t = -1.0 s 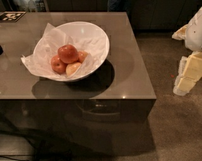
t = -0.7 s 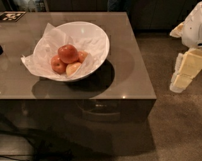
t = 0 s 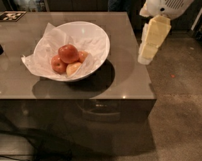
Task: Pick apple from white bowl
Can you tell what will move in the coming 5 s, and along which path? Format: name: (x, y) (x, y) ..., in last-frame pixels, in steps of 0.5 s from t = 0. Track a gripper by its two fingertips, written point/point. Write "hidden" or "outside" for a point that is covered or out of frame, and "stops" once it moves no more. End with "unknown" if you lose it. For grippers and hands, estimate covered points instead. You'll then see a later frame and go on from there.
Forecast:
robot gripper: (143, 63)/(142, 55) (121, 52)/(120, 43) (111, 48)/(110, 40) (99, 48)/(99, 41) (93, 50)/(93, 43) (80, 54)/(80, 46) (71, 56)/(71, 48) (69, 57)/(69, 49) (67, 63)/(67, 53) (69, 67)/(69, 56) (71, 71)/(70, 58)

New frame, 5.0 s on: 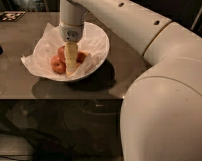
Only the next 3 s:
red apple: (68, 54) (68, 54) (68, 54) (68, 51) (68, 43) (67, 37) (68, 26)
robot gripper: (71, 71)/(70, 58) (70, 70)/(69, 57) (69, 68)/(69, 57) (69, 64)/(68, 54) (69, 57)/(68, 47) (68, 51)/(68, 41) (69, 42)/(68, 32)

